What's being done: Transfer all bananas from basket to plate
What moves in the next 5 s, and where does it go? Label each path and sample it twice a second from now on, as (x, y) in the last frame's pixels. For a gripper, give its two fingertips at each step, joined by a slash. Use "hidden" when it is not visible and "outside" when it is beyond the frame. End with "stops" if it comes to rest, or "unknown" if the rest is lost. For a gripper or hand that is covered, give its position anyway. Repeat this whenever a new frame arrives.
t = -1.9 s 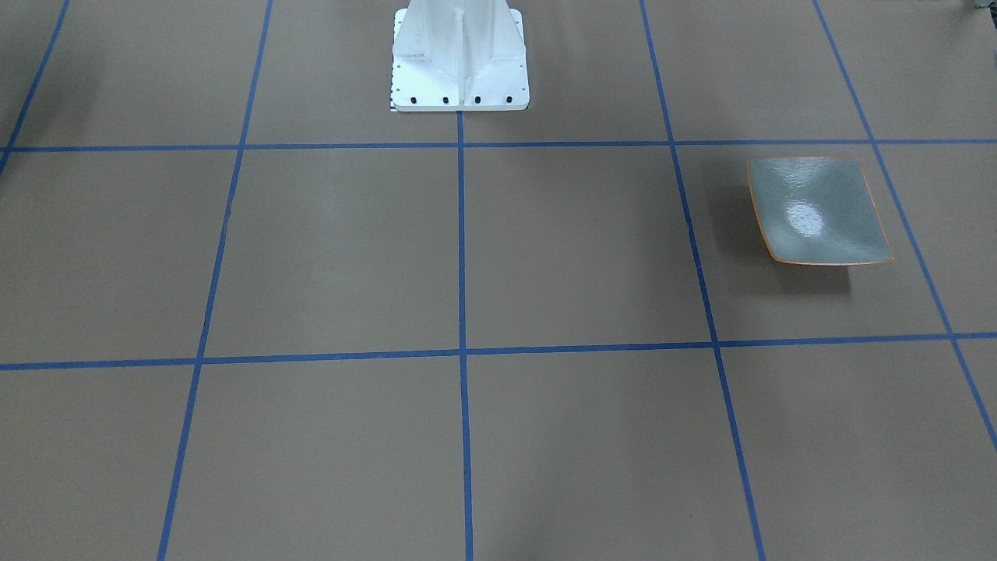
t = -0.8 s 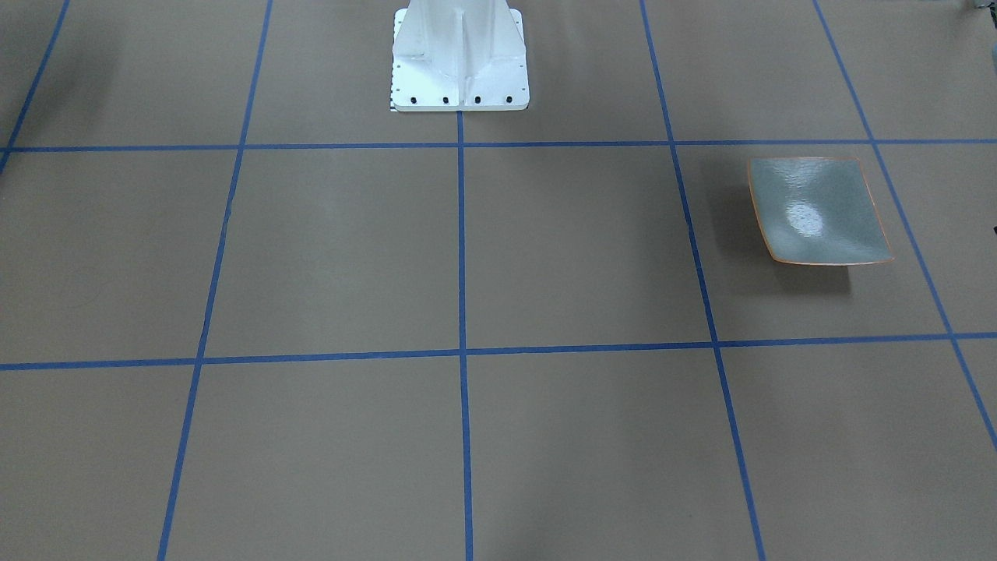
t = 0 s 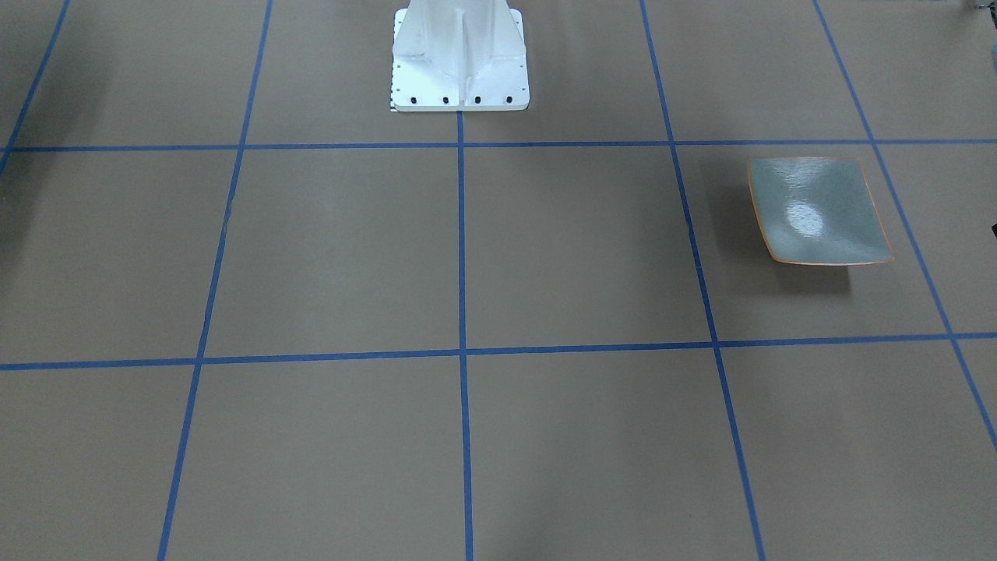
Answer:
yellow banana with dark tip: hidden hidden (172, 304) (244, 283) (316, 261) (388, 240) (393, 236) (398, 233) (400, 229) stops
robot's left gripper: outside/(995, 236) outside/(970, 245) (918, 275)/(864, 271) (744, 267)/(691, 266) (607, 242)/(548, 241) (501, 259)/(437, 257) (468, 261)/(405, 261) (448, 248)/(388, 252) (432, 240)/(373, 244) (424, 240)/(374, 244) (407, 241)/(382, 244)
robot's right gripper: outside outside (193, 262)/(171, 266) (336, 235)/(314, 241) (379, 215)/(355, 223) (397, 194)/(373, 203) (401, 186)/(378, 195) (405, 183)/(382, 193) (410, 177)/(387, 188) stops

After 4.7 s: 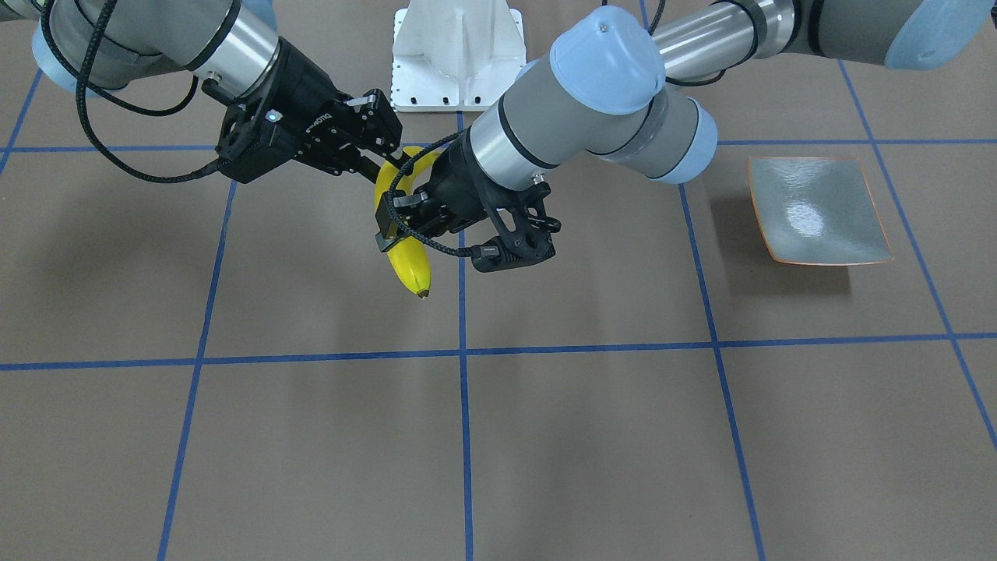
yellow banana with dark tip: (400, 223) (400, 222) (439, 217) (556, 204) (674, 207) (792, 219) (833, 217) (830, 214) (819, 214) (809, 215) (818, 210)
robot's left gripper: (412, 241)/(379, 244) (407, 240)/(381, 243) (419, 239)/(393, 242) (533, 221)/(513, 222) (727, 239)/(712, 242) (826, 244)/(810, 248) (844, 232)/(827, 237) (847, 231)/(830, 237) (840, 232)/(823, 238) (837, 230)/(815, 237) (850, 221)/(816, 228)
robot's right gripper: (411, 171)/(388, 181) (416, 168)/(385, 182) (402, 158)/(351, 183) (320, 193)/(274, 209) (239, 233)/(196, 239) (210, 251)/(166, 253) (205, 257)/(161, 257) stops

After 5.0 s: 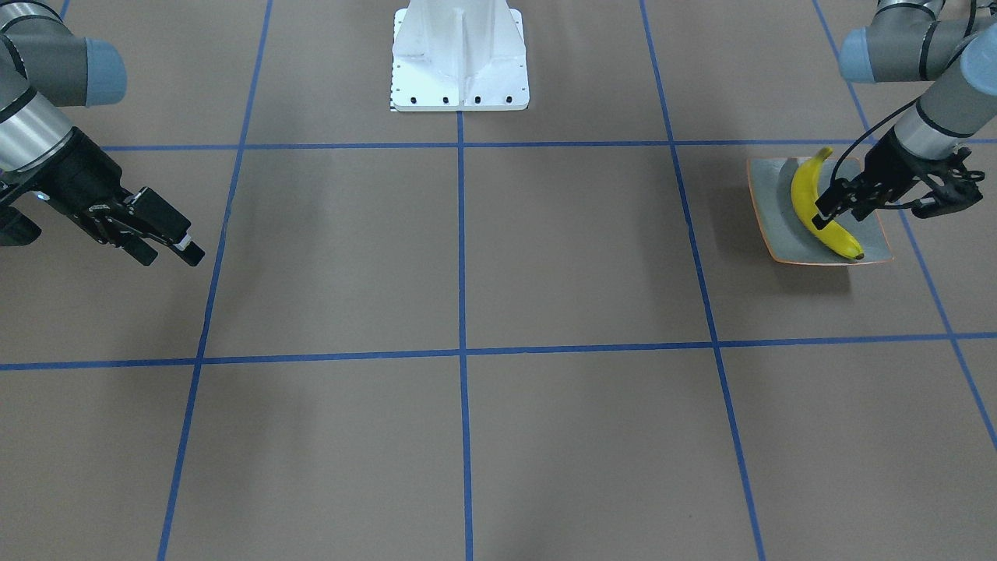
robot's left gripper: (850, 220)/(816, 227) (898, 206)/(851, 207) (915, 212)/(867, 210) (914, 212)/(865, 209) (914, 210)/(865, 207) (913, 206)/(864, 203) (912, 202)/(863, 199) (910, 190)/(859, 187) stops
robot's right gripper: (200, 262)/(156, 262) (114, 264)/(64, 266) outside outside outside outside outside outside outside outside outside

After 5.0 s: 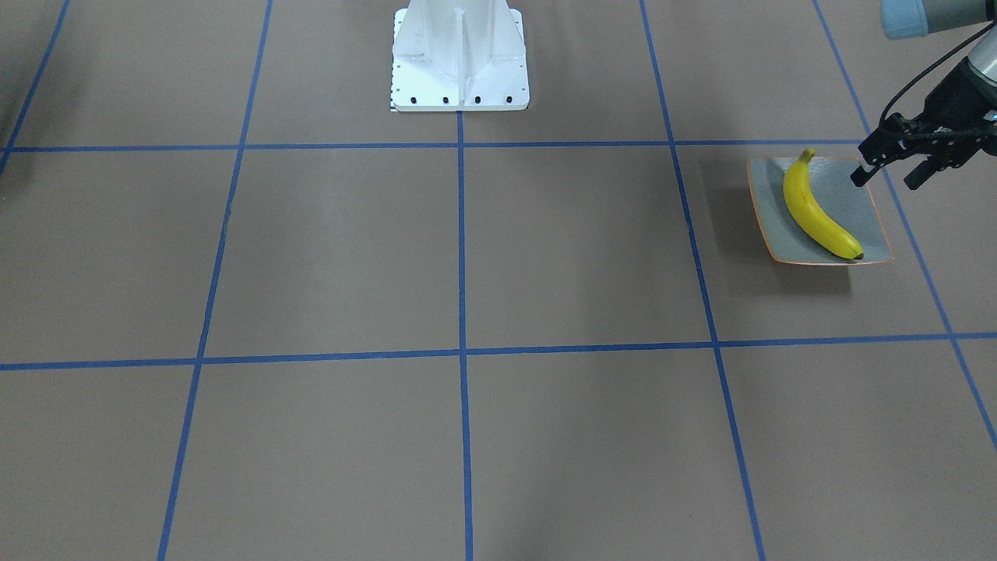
bright yellow banana: hidden hidden hidden hidden hidden hidden hidden (261, 264) (320, 254) (379, 243) (423, 234)
robot's left gripper: (906, 188)/(855, 184) (900, 188)/(851, 186) (897, 191)/(849, 189) (897, 192)/(848, 190) (890, 205)/(843, 203) (836, 245)/(794, 250) (683, 251)/(638, 257) (601, 250)/(551, 251) (520, 246)/(468, 244) (478, 248)/(428, 248) (469, 245)/(420, 248)
robot's right gripper: outside outside outside outside outside outside (99, 244)/(79, 245) (279, 214)/(258, 216) (365, 194)/(342, 194) (417, 187)/(394, 187) (435, 186)/(412, 185)

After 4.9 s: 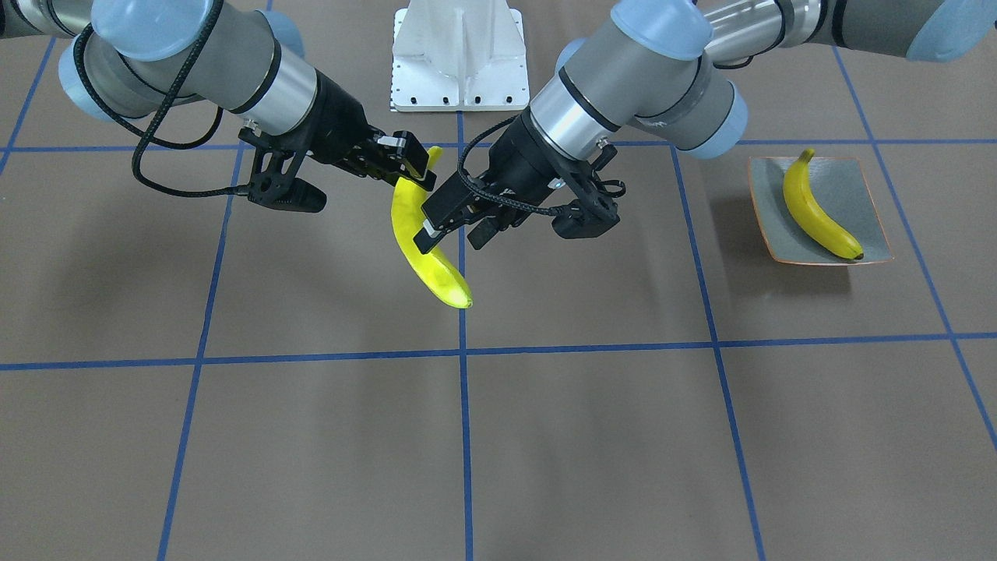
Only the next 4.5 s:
bright yellow banana: (422, 235) (425, 229) (428, 223) (430, 217) (430, 211) (442, 206) (488, 203) (533, 200) (596, 198) (725, 199)
robot's left gripper: (470, 245)/(420, 248) (467, 246)/(418, 248) (464, 245)/(415, 247) (461, 245)/(414, 246) (443, 251)/(417, 252) (439, 252)/(417, 253) (443, 250)/(421, 250) (533, 241)/(515, 242) (696, 234)/(684, 240) (755, 229)/(745, 239)
robot's right gripper: (432, 185)/(409, 185) (439, 181)/(418, 180) (445, 170)/(424, 169) (446, 160)/(426, 161) (448, 156)/(428, 157) (450, 154)/(427, 155) (443, 154)/(399, 156) (365, 174)/(329, 176) (295, 231)/(266, 227) (273, 267)/(244, 261)

